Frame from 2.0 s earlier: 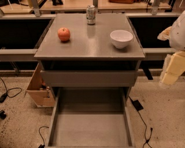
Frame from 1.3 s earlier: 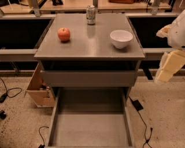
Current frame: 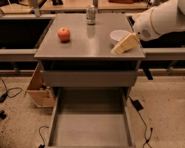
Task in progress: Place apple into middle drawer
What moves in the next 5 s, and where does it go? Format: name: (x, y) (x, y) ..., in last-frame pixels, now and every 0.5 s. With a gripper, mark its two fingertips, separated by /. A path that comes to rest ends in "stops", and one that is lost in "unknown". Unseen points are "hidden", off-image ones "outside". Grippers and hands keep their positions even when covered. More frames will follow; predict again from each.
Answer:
robot gripper with yellow fingers: (113, 53)/(133, 18) (107, 50)/(126, 17) (94, 44)/(113, 19) (82, 38)/(100, 21) (72, 36)/(90, 21) (66, 39)/(83, 24) (61, 39)/(77, 25) (58, 38)/(73, 25) (55, 39)/(69, 27) (55, 39)/(64, 30) (55, 38)/(64, 30)

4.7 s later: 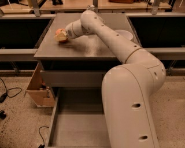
red apple: (62, 36) (62, 34) (67, 30) (75, 28) (86, 46) (94, 69) (97, 81) (97, 87) (97, 98) (95, 108) (92, 113)
robot gripper with yellow fingers: (55, 39)/(64, 31) (56, 37)/(64, 30) (60, 34)/(69, 26) (67, 33)/(77, 23) (78, 51)/(87, 41) (86, 74)/(96, 64) (89, 85)/(98, 75) (90, 91)/(99, 82) (90, 102)/(98, 93) (89, 113)/(96, 104) (87, 118)/(94, 109)

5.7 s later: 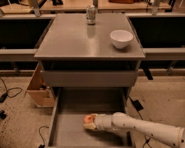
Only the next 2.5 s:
red apple: (89, 120) (89, 121) (88, 122) (90, 123) stops
robot gripper with yellow fingers: (84, 126)/(91, 115) (84, 127)/(90, 115) (83, 127)/(90, 116) (83, 132)/(94, 112) (84, 129)/(97, 107) (88, 124)/(100, 99)

